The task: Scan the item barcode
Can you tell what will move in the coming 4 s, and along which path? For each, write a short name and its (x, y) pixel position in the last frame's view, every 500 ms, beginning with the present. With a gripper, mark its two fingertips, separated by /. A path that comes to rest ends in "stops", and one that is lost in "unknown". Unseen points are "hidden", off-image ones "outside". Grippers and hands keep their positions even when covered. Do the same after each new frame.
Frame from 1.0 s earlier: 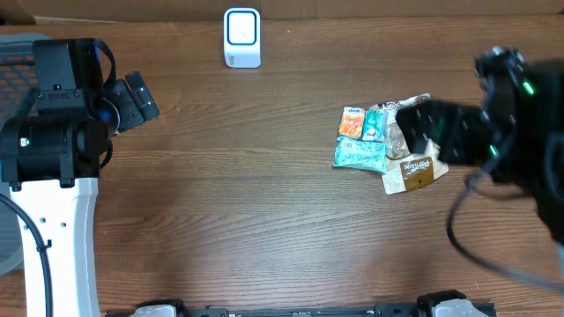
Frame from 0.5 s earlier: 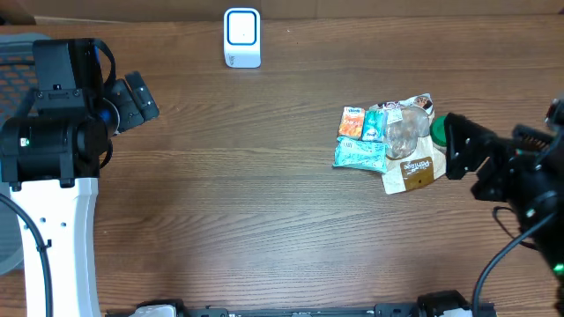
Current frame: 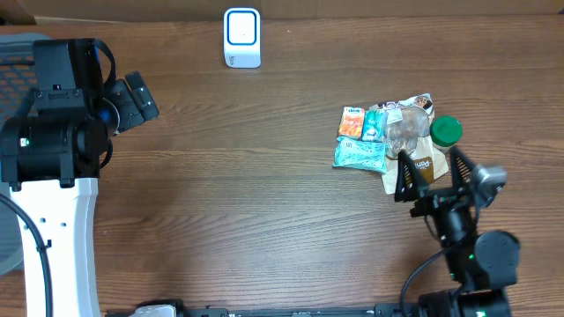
robot's left gripper: (87, 119)/(141, 95) (87, 119)/(141, 95) (87, 119)/(141, 95) (87, 119)/(141, 95) (67, 139)/(124, 114) (125, 175)/(179, 174) (139, 183)/(189, 184) stops
robot's right gripper: (405, 152)/(451, 147) (392, 180)/(433, 176) stops

